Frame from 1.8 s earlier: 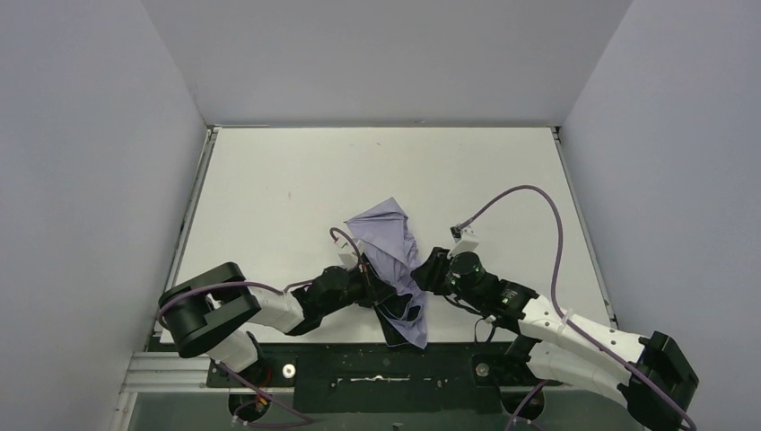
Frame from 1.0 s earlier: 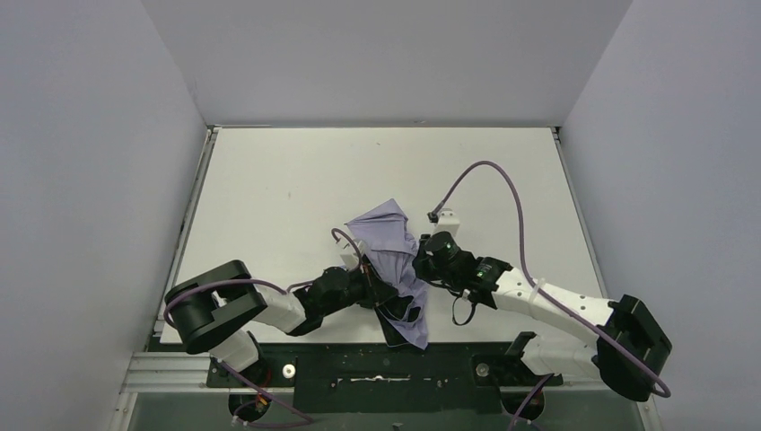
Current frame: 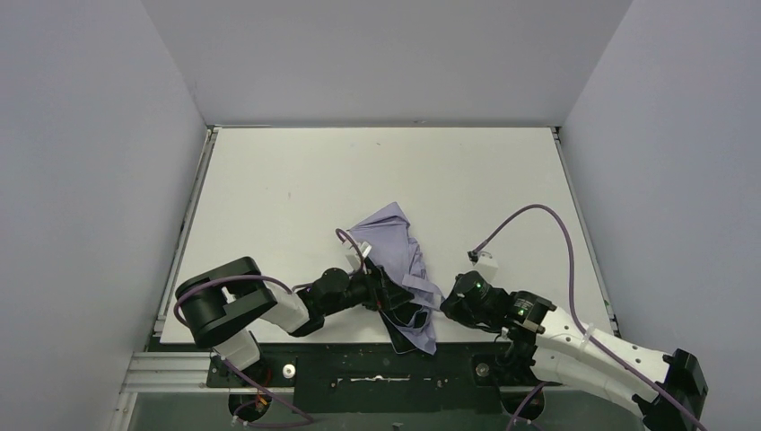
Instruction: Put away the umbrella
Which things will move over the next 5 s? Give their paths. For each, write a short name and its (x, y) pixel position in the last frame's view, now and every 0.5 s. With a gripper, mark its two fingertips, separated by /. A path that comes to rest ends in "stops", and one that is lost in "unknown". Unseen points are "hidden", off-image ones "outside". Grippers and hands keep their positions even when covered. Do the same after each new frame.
robot's left gripper: (397, 291)/(413, 293) (398, 287)/(403, 287) (398, 286)/(399, 286) (402, 288)/(403, 288) (401, 289)/(402, 288) (401, 288)/(402, 288) (401, 288)/(402, 288) (400, 290)/(401, 290) (399, 292)/(400, 293) (380, 296)/(389, 297) (300, 226)/(329, 222)
robot's right gripper: (442, 308)/(444, 308) (442, 311)/(444, 312) (443, 331)/(454, 331) (444, 291)/(451, 290) (430, 294)/(433, 293) (430, 335)/(433, 334) (439, 342)/(448, 339) (411, 267)/(417, 266) (400, 282)/(403, 282) (407, 294)/(410, 294) (402, 290)/(405, 290)

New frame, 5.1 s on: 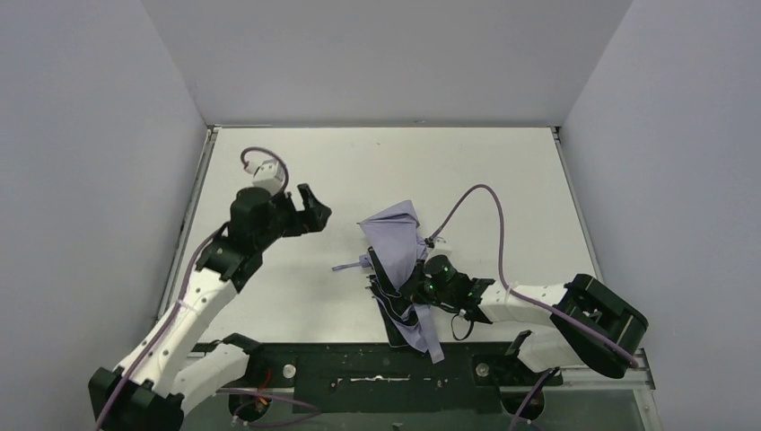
lavender and black folding umbrella: (398, 276) (398, 276) (398, 276) (398, 276) (396, 275) (394, 266) stops
robot's left gripper: (299, 213)/(330, 210) (369, 179)/(398, 188) (394, 192)/(420, 203) (401, 204)/(414, 209) (412, 210)/(413, 210) (396, 191)/(397, 191) (391, 175)/(393, 175) (373, 167)/(375, 166) (353, 155)/(361, 153) (380, 182)/(393, 181) (374, 187)/(390, 186)

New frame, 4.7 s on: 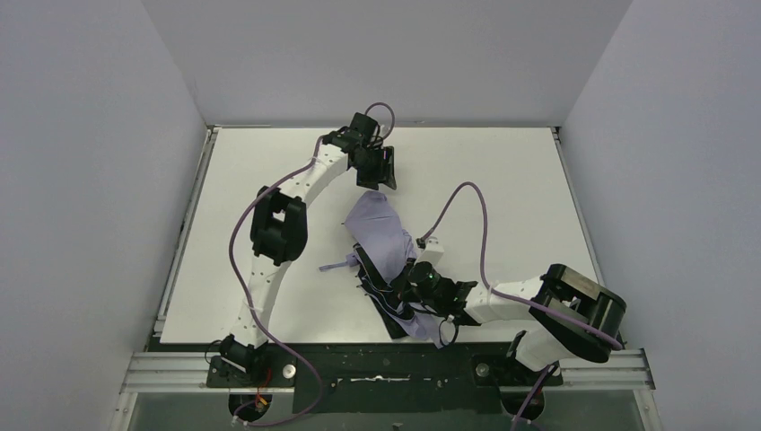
lavender and black folding umbrella: (389, 264) (389, 264) (388, 266) (385, 270) (383, 274) (385, 284) (391, 296) (399, 299) (411, 301) stops
robot's left gripper: (379, 189)/(394, 188) (374, 188)/(390, 187) (380, 195)/(383, 195) (380, 181)/(382, 181) (369, 197)/(371, 197) (372, 257)/(373, 257) (385, 282)/(386, 282) (398, 295)/(399, 295) (410, 297)/(412, 297) (405, 299)/(406, 300) (402, 305)/(403, 306)
robot's right gripper: (393, 286)/(396, 286) (393, 286)/(396, 286) (392, 286)/(394, 286) (390, 285)/(392, 285) (384, 285)/(386, 285) (381, 287)/(383, 287) (384, 293)/(386, 293) (407, 299)/(413, 299) (424, 264)/(452, 263) (422, 256)/(449, 244) (402, 260)/(417, 244)

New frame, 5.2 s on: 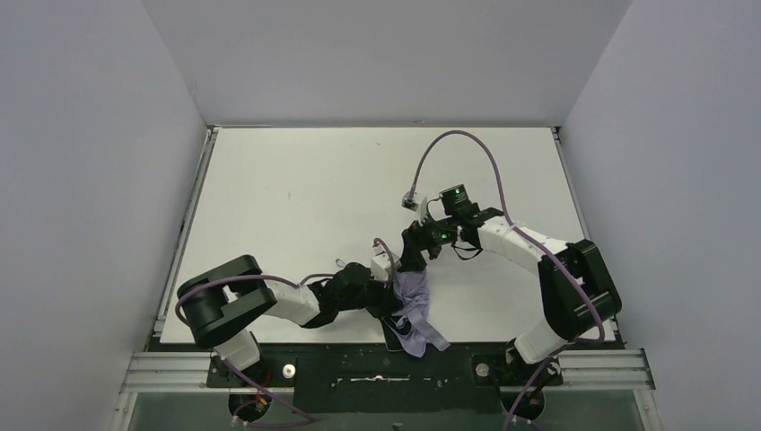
lavender and black folding umbrella: (404, 305) (399, 306) (394, 307) (390, 308) (392, 311) (392, 313) (392, 315) (395, 313) stops
robot's left gripper: (401, 306)/(402, 307) (393, 311)/(394, 312) (375, 316)/(384, 321) (332, 298)/(349, 304) (320, 265)/(342, 269) (354, 274)/(370, 283) (376, 282)/(387, 287) (386, 301)/(389, 301) stops
robot's right gripper: (397, 269)/(408, 251) (400, 285)/(405, 271) (397, 283)/(400, 275) (396, 284)/(397, 274) (398, 270)/(397, 260) (397, 274)/(396, 263) (396, 277)/(396, 266) (396, 284)/(396, 264) (395, 255)/(406, 220) (400, 277)/(410, 253) (398, 296)/(405, 270)

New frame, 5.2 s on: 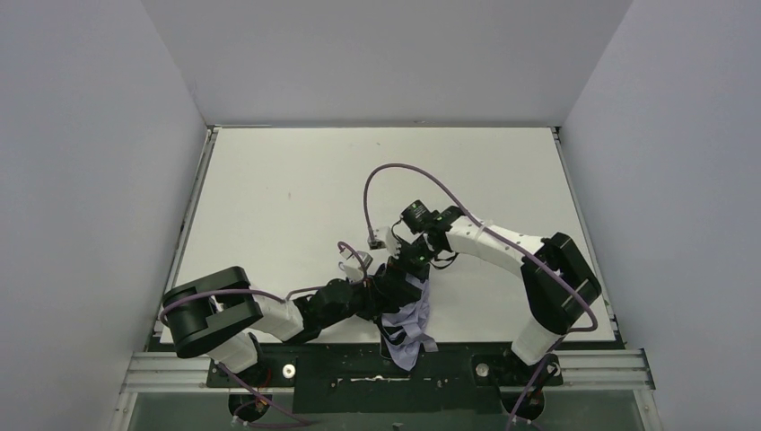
lavender and black folding umbrella: (400, 311) (395, 312) (391, 310) (394, 294) (398, 287) (398, 288) (398, 289) (397, 284) (395, 279) (393, 275) (391, 272)
robot's left gripper: (391, 300)/(393, 300) (384, 299)/(386, 300) (362, 289)/(373, 290) (318, 273)/(337, 274) (331, 228)/(355, 234) (361, 240)/(376, 253) (374, 267)/(384, 282) (375, 276)/(379, 282) (371, 271)/(375, 277) (366, 266)/(370, 271) (366, 265)/(370, 271)
robot's right gripper: (399, 306)/(404, 277) (400, 308)/(403, 286) (398, 297)/(399, 283) (398, 269)/(398, 258) (398, 264)/(397, 254) (399, 266)/(397, 256) (400, 267)/(399, 258) (402, 271)/(402, 249) (416, 259)/(434, 238) (426, 298)/(447, 295) (414, 295)/(428, 291)

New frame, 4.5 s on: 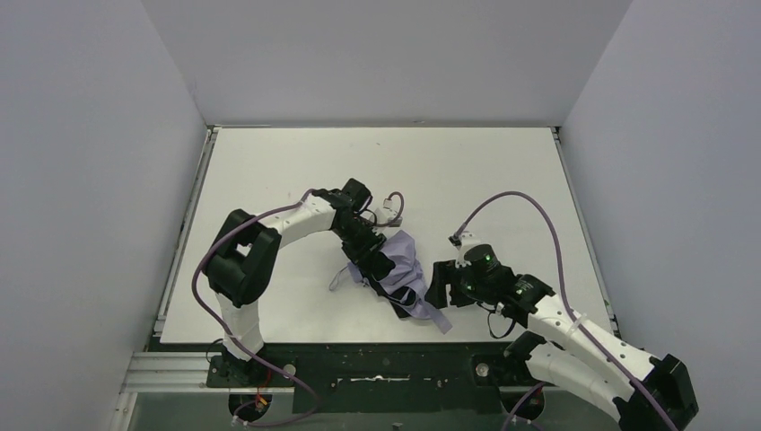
lavender and black folding umbrella: (394, 275) (391, 272) (389, 270) (386, 267) (388, 266) (390, 264) stops
robot's left gripper: (367, 266)/(371, 272) (366, 265)/(370, 271) (365, 259)/(369, 265) (364, 259)/(368, 264) (363, 257)/(367, 263) (358, 248)/(363, 253) (355, 244)/(360, 250) (353, 241)/(358, 247) stops
robot's right gripper: (426, 297)/(449, 292) (414, 295)/(429, 291) (414, 302)/(421, 300) (408, 291)/(415, 290) (413, 293)/(414, 293) (433, 316)/(435, 316) (429, 324)/(434, 324) (433, 330)/(435, 331) (440, 333)/(442, 333) (446, 343)/(448, 343) (445, 351)/(447, 351)

